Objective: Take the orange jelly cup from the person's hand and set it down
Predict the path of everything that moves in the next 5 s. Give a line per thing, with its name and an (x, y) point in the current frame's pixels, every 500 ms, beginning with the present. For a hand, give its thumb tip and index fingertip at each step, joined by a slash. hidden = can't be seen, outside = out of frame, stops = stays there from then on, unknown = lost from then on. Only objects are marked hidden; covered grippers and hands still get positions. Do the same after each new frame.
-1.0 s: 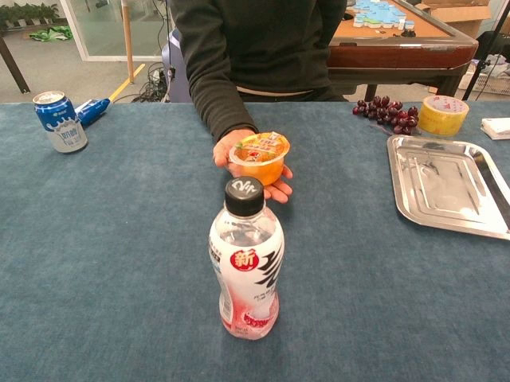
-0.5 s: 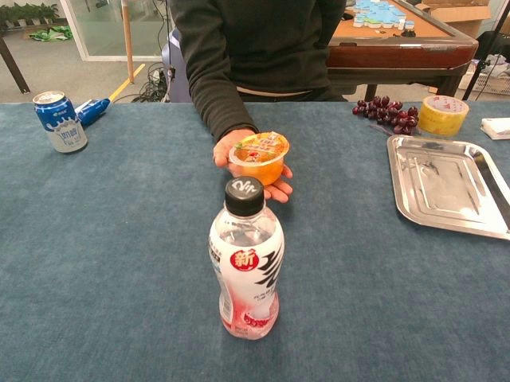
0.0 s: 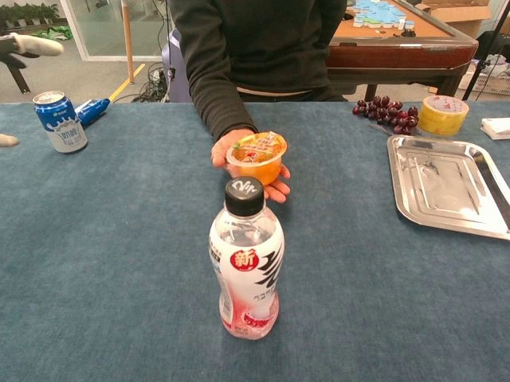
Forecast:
orange jelly cup: (257, 159) (257, 159) (261, 160) (260, 159) (261, 159) (263, 157) (227, 131) (160, 155) (155, 179) stops
left white robot hand: (18, 142)/(62, 49) (136, 139)/(192, 63) (199, 153)/(261, 95) (233, 167)/(297, 117) (246, 177)/(305, 130) (252, 178)/(297, 140) (217, 153)/(258, 119) (151, 177)/(192, 145) (146, 199)/(199, 146) (112, 154)/(151, 87) outside
human hand on the right: (218, 165)/(265, 198) (218, 177)/(265, 198) (221, 180)/(268, 198) (223, 180)/(266, 198) (225, 178)/(267, 197) (225, 175)/(267, 195) (225, 174)/(269, 191) (233, 171)/(270, 189) stops

